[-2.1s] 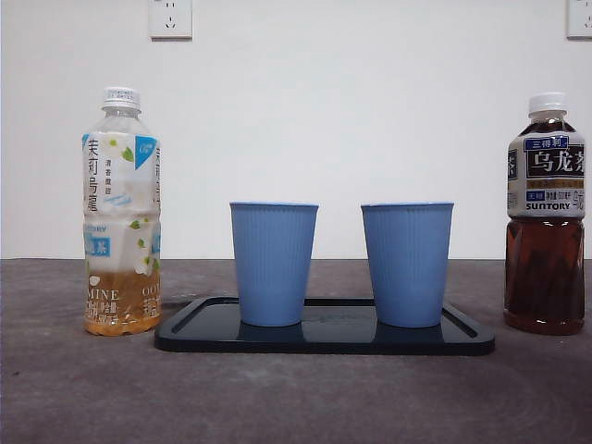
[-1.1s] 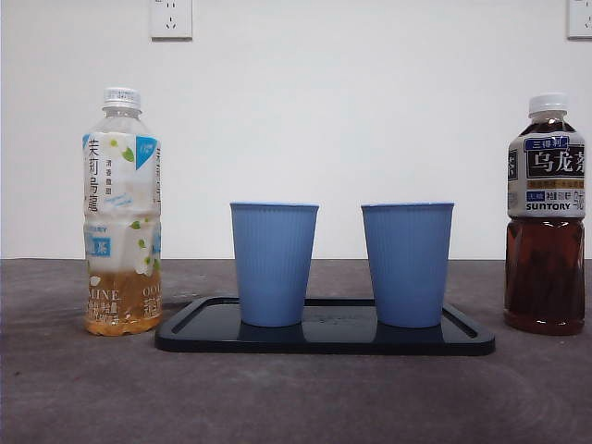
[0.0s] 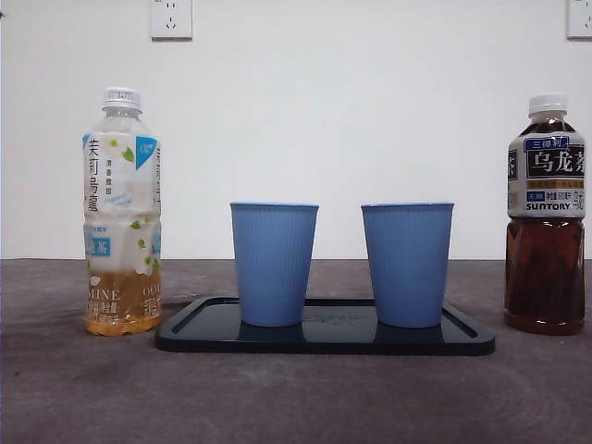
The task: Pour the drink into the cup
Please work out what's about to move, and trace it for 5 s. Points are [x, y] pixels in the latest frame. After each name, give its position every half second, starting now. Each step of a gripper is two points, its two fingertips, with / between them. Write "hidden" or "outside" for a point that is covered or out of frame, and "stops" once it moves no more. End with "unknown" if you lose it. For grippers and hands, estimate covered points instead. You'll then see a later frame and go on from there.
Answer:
dark oolong tea bottle: [546, 217] [546, 217] [546, 217] [546, 217] [546, 217] [547, 217] [550, 217] [547, 203] [548, 167] [561, 157] [556, 165]
left gripper: outside outside [56, 0]/[10, 45] [58, 0]/[12, 45] [61, 0]/[14, 44] [61, 0]/[15, 44] [61, 0]/[15, 44] [61, 0]/[15, 44] [61, 0]/[15, 44] [60, 0]/[13, 40] [61, 0]/[14, 30]
right gripper: outside outside [556, 110]/[590, 148] [538, 138]/[590, 169] [516, 176]/[590, 198] [510, 191]/[578, 208] [510, 196]/[559, 209] [503, 184]/[549, 194] [512, 166]/[551, 164] [547, 185]/[569, 167] [553, 204]/[563, 184]

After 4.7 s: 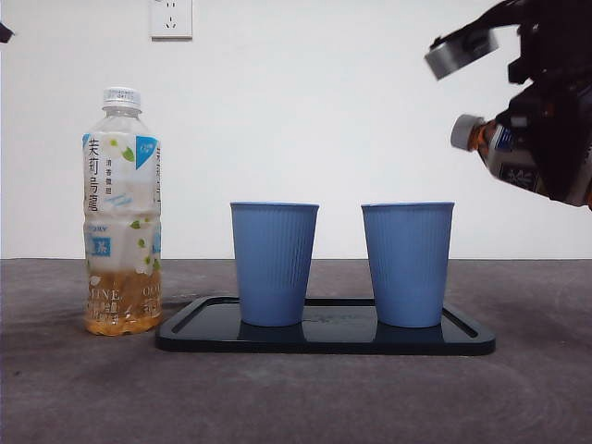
dark oolong tea bottle: [565, 166] [550, 164] [543, 158] [545, 129] [550, 118] [547, 170] [542, 202] [532, 217] stops
left gripper: [59, 0]/[12, 35] [63, 0]/[16, 27] [64, 0]/[17, 23] [67, 0]/[20, 28] [77, 0]/[29, 57] [85, 0]/[37, 83] [85, 0]/[37, 83] [85, 0]/[37, 83] [85, 0]/[37, 83] [86, 0]/[37, 84] [89, 27]/[32, 105]
right gripper: [557, 201]/[574, 179] [550, 206]/[556, 187] [543, 199]/[547, 180] [533, 161]/[548, 148] [513, 124]/[552, 122] [503, 157]/[549, 163] [500, 187]/[547, 194] [492, 199]/[540, 207] [484, 197]/[544, 207] [484, 184]/[558, 196] [512, 144]/[578, 164]

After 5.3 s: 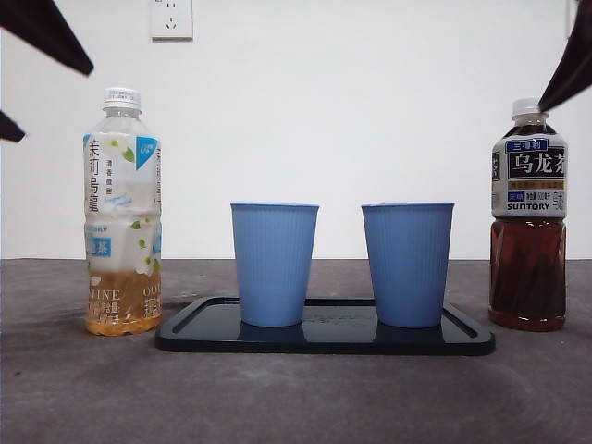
white-labelled jasmine tea bottle: [122, 216] [122, 216] [122, 216] [122, 216] [122, 216] [124, 215] [112, 212] [103, 187] [97, 152] [123, 147] [121, 156]
left gripper: [91, 70]/[22, 137] [113, 169]/[33, 203] [144, 195]/[70, 215] [167, 207]/[100, 220] [173, 215]/[116, 223] [170, 215]/[118, 223] [161, 219]/[114, 215] [147, 204]/[110, 193] [131, 180]/[107, 167] [150, 184]/[132, 169] [137, 197]/[129, 181]
right gripper: [541, 107]/[590, 139] [584, 38]/[590, 83] outside outside outside outside outside outside outside outside outside

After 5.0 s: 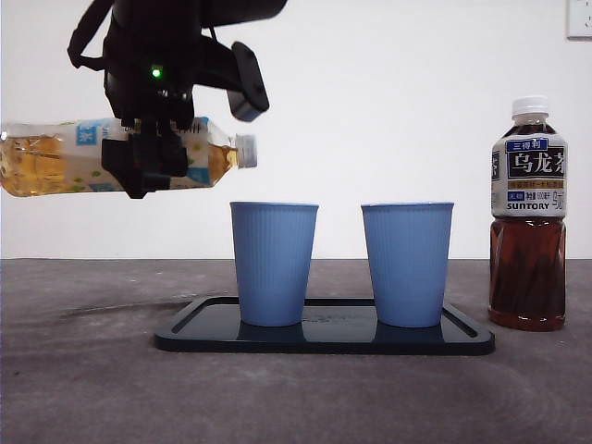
white-labelled jasmine tea bottle: [121, 156] [117, 155] [119, 158] [121, 155] [113, 132] [109, 126] [112, 158] [115, 184] [118, 212] [116, 215] [114, 216]
left gripper: [137, 197]/[130, 181] [130, 202]/[127, 183] [130, 207]/[127, 188] [141, 204]/[133, 184] [144, 167]/[121, 152] [155, 141]/[113, 132] [156, 168]/[107, 170] [157, 188]/[107, 194] [160, 213]/[107, 218] [167, 212]/[97, 219] [145, 190]/[61, 201]

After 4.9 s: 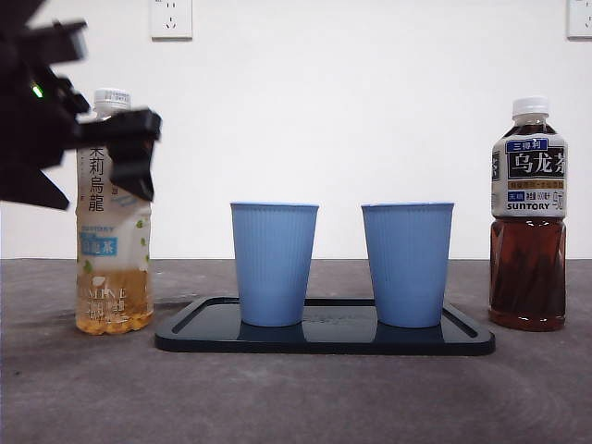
left gripper: [151, 197]/[68, 205] [105, 138]/[14, 173] outside outside outside outside outside outside outside outside outside

